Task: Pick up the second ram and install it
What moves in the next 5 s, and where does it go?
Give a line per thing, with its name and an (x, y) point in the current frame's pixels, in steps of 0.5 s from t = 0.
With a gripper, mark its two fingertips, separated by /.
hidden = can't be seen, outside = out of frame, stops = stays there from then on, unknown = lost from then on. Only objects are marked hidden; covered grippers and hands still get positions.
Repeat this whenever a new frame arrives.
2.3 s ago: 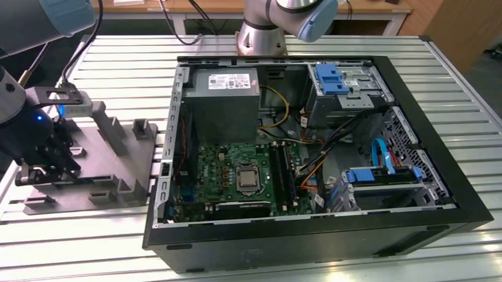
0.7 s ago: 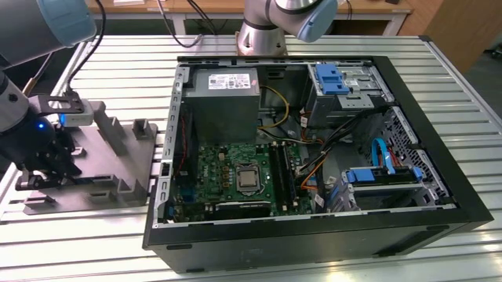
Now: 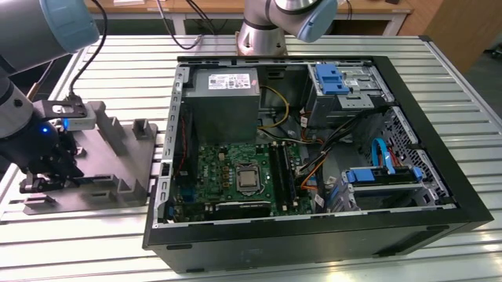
dark RAM stick: (75, 183) (75, 183) (75, 183) (75, 183) (75, 183) (75, 183) (74, 183) (70, 180) (68, 178) (66, 176) (65, 175)
gripper: (83, 181)/(80, 190) (83, 181)/(80, 190) (82, 184)/(81, 187) (82, 185)/(81, 187) (82, 185)/(81, 187) (82, 185)/(81, 187) (82, 184)/(81, 186) (78, 182)/(78, 184) (76, 180)/(76, 182) stops

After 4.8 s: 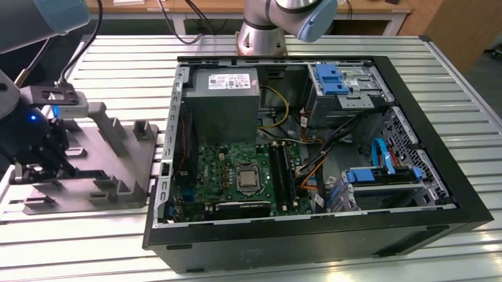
dark RAM stick: (65, 175) (64, 174) (62, 173) (61, 172) (60, 171) (58, 170) (57, 169) (56, 168) (54, 167) stops
gripper: (74, 178)/(74, 180) (73, 177)/(72, 179) (72, 176)/(71, 178) (71, 175)/(70, 177) (70, 174)/(69, 176) (69, 173)/(68, 175) (68, 172)/(67, 174) (66, 171)/(65, 173) (65, 170)/(64, 172) stops

